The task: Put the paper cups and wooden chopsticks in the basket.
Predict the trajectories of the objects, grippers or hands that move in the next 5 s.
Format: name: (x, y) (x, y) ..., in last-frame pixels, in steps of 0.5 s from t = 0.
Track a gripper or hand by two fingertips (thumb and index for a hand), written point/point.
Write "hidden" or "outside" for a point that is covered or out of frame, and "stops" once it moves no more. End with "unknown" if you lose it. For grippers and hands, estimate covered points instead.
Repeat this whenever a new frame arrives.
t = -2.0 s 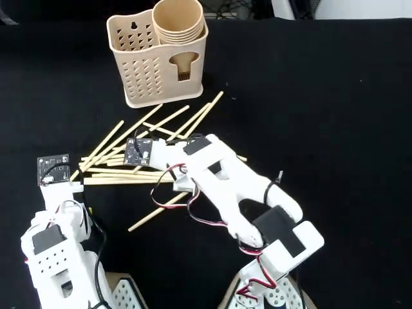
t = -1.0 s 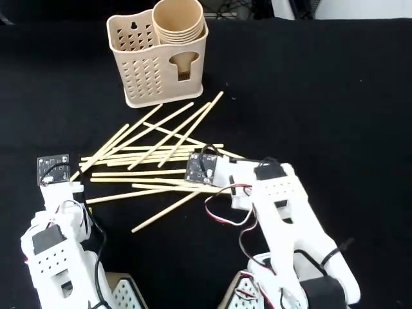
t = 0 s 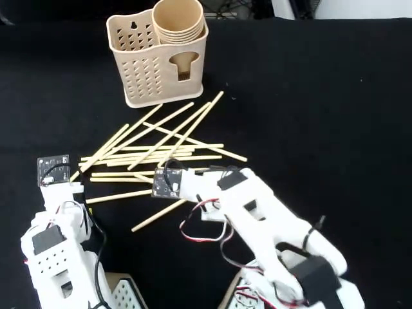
wooden chopstick: (144, 192) (159, 195) (174, 198) (185, 197) (194, 195) (204, 192) (207, 189) stops
wooden chopstick: (180, 203) (193, 200) (205, 198) (210, 195) (209, 191) (208, 187) (210, 184) (216, 183) (216, 180) (214, 180) (208, 186)
wooden chopstick: (187, 191) (170, 185) (152, 178) (144, 175) stops
wooden chopstick: (191, 190) (191, 193) (192, 195) (198, 193) (209, 187) (220, 181) (227, 177) (230, 175) (230, 175) (231, 174) (233, 172)
right gripper: (194, 205)/(196, 177) (193, 203)/(195, 178) (192, 201)/(194, 178) (197, 199)/(199, 178) (205, 196)/(208, 176) (212, 194)/(217, 175) (222, 193)/(227, 175) (232, 193)/(238, 176) (210, 191)/(216, 168) (204, 189)/(210, 171) (206, 190)/(209, 180)

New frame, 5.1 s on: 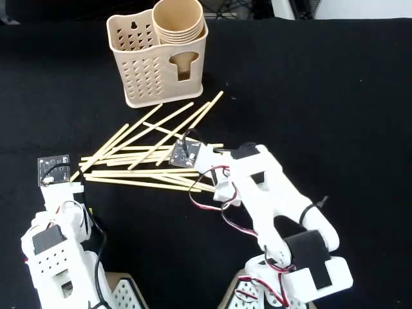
wooden chopstick: (205, 188) (198, 167) (197, 97) (216, 39) (200, 65) (189, 150) (181, 193) (171, 202) stops
wooden chopstick: (207, 187) (200, 166) (200, 96) (218, 39) (203, 65) (192, 149) (182, 201) (171, 225) (169, 230) stops
left gripper: (79, 207)/(89, 209) (79, 207)/(89, 209) (79, 207)/(89, 209) (79, 207)/(89, 209) (79, 204)/(88, 204) (73, 197)/(83, 199) (83, 188)/(95, 196) (105, 176)/(119, 196) (132, 189)/(132, 222) (136, 195)/(140, 217) (141, 201)/(140, 229)
right gripper: (206, 190)/(209, 182) (206, 172)/(209, 166) (202, 106)/(208, 101) (212, 43)/(223, 41) (202, 81)/(211, 78) (183, 155)/(189, 150) (196, 177)/(206, 168) (230, 161)/(248, 149) (265, 176)/(290, 161) (272, 178)/(296, 164) (272, 178)/(296, 164)

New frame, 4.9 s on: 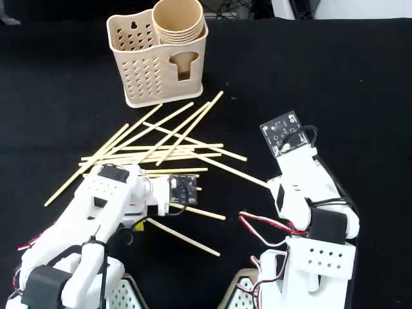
wooden chopstick: (169, 230) (169, 230) (168, 227) (168, 225) (170, 230) (170, 218) (171, 199) stops
left gripper: (140, 203)/(140, 230) (143, 196)/(142, 225) (143, 197)/(143, 220) (143, 197)/(143, 216) (145, 200)/(145, 223) (145, 199)/(145, 218) (145, 199)/(144, 215) (147, 195)/(146, 215) (148, 191)/(148, 216) (152, 191)/(152, 213) (154, 192)/(153, 207)
right gripper: (272, 178)/(296, 164) (272, 179)/(296, 165) (272, 179)/(296, 165) (271, 179)/(295, 165) (266, 179)/(290, 165) stops

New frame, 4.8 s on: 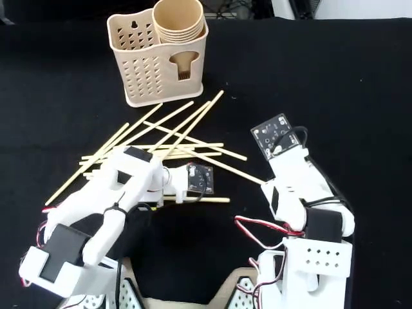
wooden chopstick: (171, 198) (169, 196) (170, 193) (171, 190) (171, 189) (171, 189) (171, 189) (172, 189) (172, 188) (172, 186) (172, 183)
left gripper: (153, 192)/(153, 209) (154, 191)/(154, 205) (154, 189)/(154, 202) (154, 187)/(154, 200) (154, 186)/(154, 204) (156, 181)/(156, 209) (157, 176)/(158, 208) (158, 172)/(159, 205) (159, 169)/(160, 201) (159, 168)/(161, 196) (159, 168)/(162, 190)

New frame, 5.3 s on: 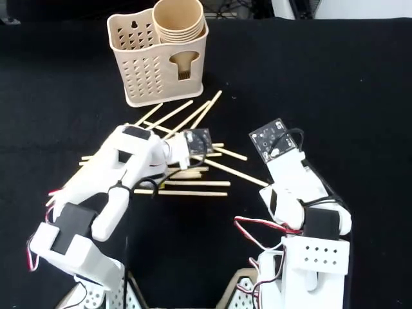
wooden chopstick: (172, 182) (170, 177) (168, 171) (166, 153) (165, 120) (164, 92) (157, 68) (126, 35) (72, 3) hidden (103, 3)
wooden chopstick: (143, 173) (140, 173) (138, 173) hidden hidden hidden (149, 85) (124, 52) (71, 16) hidden (102, 10)
left gripper: (160, 167)/(162, 187) (155, 168)/(157, 182) (151, 168)/(153, 177) (152, 153)/(153, 159) (154, 124)/(157, 129) (153, 102)/(160, 108) (148, 82)/(157, 88) (123, 42)/(132, 41) (72, 1)/(87, 0) outside (98, 0)/(109, 0)
right gripper: (263, 183)/(288, 169) (263, 183)/(288, 169) (263, 183)/(288, 169) (263, 183)/(288, 169) (263, 183)/(288, 169) (262, 187)/(286, 172) (259, 190)/(284, 177) (259, 185)/(285, 179) stops
human hand: outside outside outside outside outside outside outside outside outside (64, 308)/(57, 300) (109, 305)/(100, 288)

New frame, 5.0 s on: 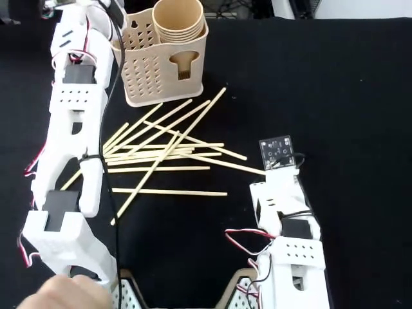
wooden chopstick: (87, 164) (87, 164) (87, 164) (87, 164) (87, 164) (87, 164) (86, 164) (83, 160) (81, 157) stops
wooden chopstick: (120, 138) (120, 138) (120, 138) (120, 138) (120, 138) (120, 138) (120, 138) (121, 138) (121, 141) (119, 145) (114, 150)
wooden chopstick: (103, 3) (116, 16) (123, 25) (130, 34) (133, 40) stops
wooden chopstick: (102, 10) (113, 23) (117, 30) (120, 37) (122, 41) stops
wooden chopstick: (224, 164) (224, 164) (224, 164) (224, 164) (224, 164) (224, 164) (224, 164) (229, 166) (236, 169) stops
left gripper: (98, 0)/(109, 0) (106, 8)/(117, 3) (107, 14)/(121, 8) (107, 19)/(125, 13) (64, 56)/(88, 52) (96, 125)/(113, 129) (104, 131)/(119, 145) (108, 137)/(120, 151) (111, 142)/(121, 151) (112, 145)/(119, 153) (111, 147)/(117, 156)
right gripper: (259, 186)/(286, 182) (251, 188)/(278, 182) stops
human hand: (109, 305)/(100, 288) (131, 304)/(125, 286) outside outside outside outside outside outside outside outside outside

